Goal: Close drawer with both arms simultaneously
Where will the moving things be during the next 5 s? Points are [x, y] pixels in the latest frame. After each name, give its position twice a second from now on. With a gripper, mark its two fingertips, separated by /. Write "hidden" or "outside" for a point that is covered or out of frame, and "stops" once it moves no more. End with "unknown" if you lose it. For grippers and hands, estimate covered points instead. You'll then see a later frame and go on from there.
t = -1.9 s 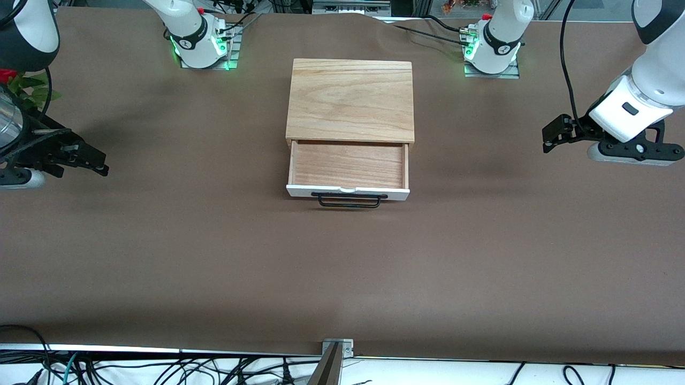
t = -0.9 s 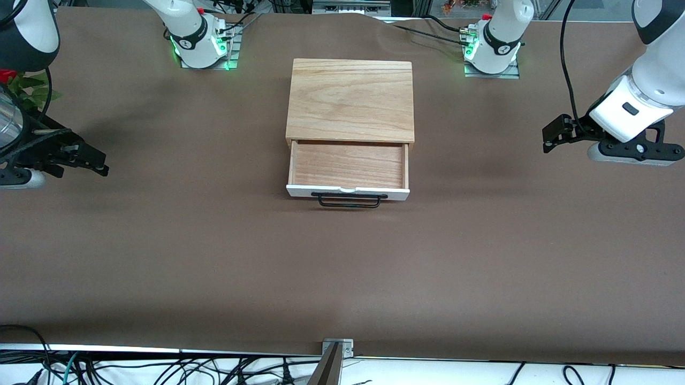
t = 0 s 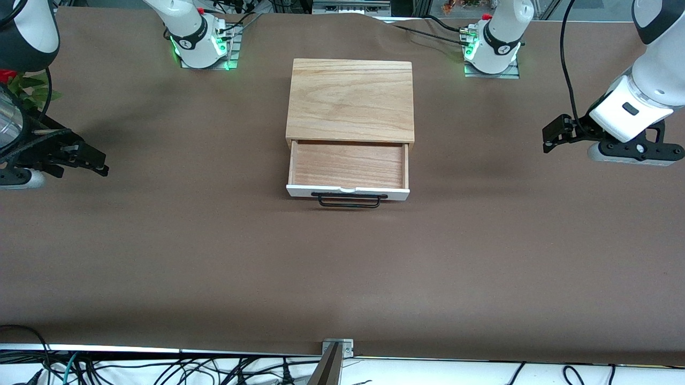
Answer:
robot's left gripper: [545, 149]/[587, 153] [545, 149]/[587, 153] [545, 149]/[587, 153] [545, 149]/[587, 153] [545, 149]/[587, 153] [545, 149]/[587, 153] [517, 151]/[558, 157] [470, 180]/[506, 190] [419, 203]/[451, 213] [382, 208]/[411, 216] [370, 198]/[397, 207]
robot's right gripper: [64, 174]/[105, 173] [64, 175]/[105, 173] [65, 175]/[106, 174] [66, 176]/[106, 174] [66, 176]/[107, 175] [67, 177]/[107, 176] [90, 187]/[130, 184] [173, 212]/[206, 205] [240, 223]/[270, 214] [277, 226]/[305, 218] [294, 214]/[320, 205]

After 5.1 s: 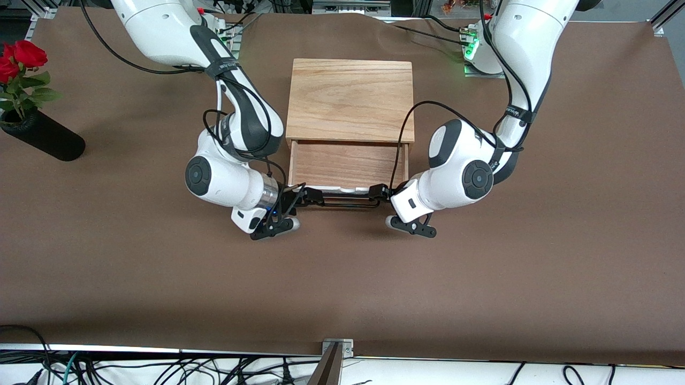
wooden drawer with black handle: [349, 166] [349, 163] [349, 151] [350, 140] [350, 128] [351, 120] stops
robot's left gripper: [370, 197]/[397, 206] [370, 194]/[397, 202] [370, 185]/[396, 194] [371, 171]/[397, 180] [374, 159]/[400, 168] [378, 152]/[403, 161] [378, 150]/[404, 160] [391, 155]/[417, 163] [411, 170]/[440, 180] [482, 183]/[521, 193] [559, 158]/[606, 161]
robot's right gripper: [296, 212]/[323, 203] [300, 200]/[326, 192] [301, 192]/[327, 183] [306, 178]/[331, 169] [308, 166]/[333, 156] [312, 155]/[336, 144] [313, 154]/[338, 143] [315, 158]/[339, 146] [303, 182]/[327, 168] [265, 207]/[291, 194] [213, 216]/[242, 204]

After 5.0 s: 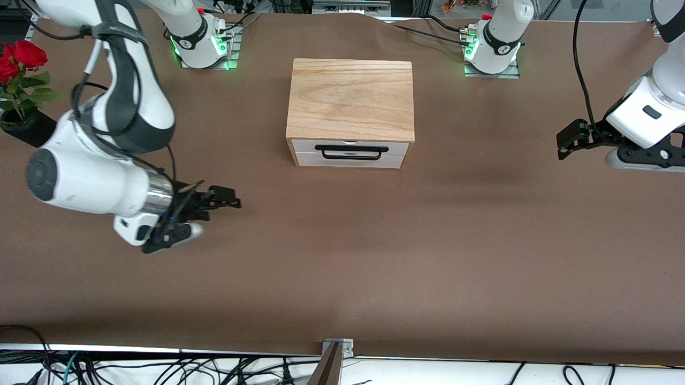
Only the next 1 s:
robot's left gripper: [559, 156]/[605, 159] [556, 144]/[599, 146] [551, 143]/[595, 146]
robot's right gripper: [207, 217]/[236, 205] [121, 218]/[157, 209] [48, 195]/[91, 190]

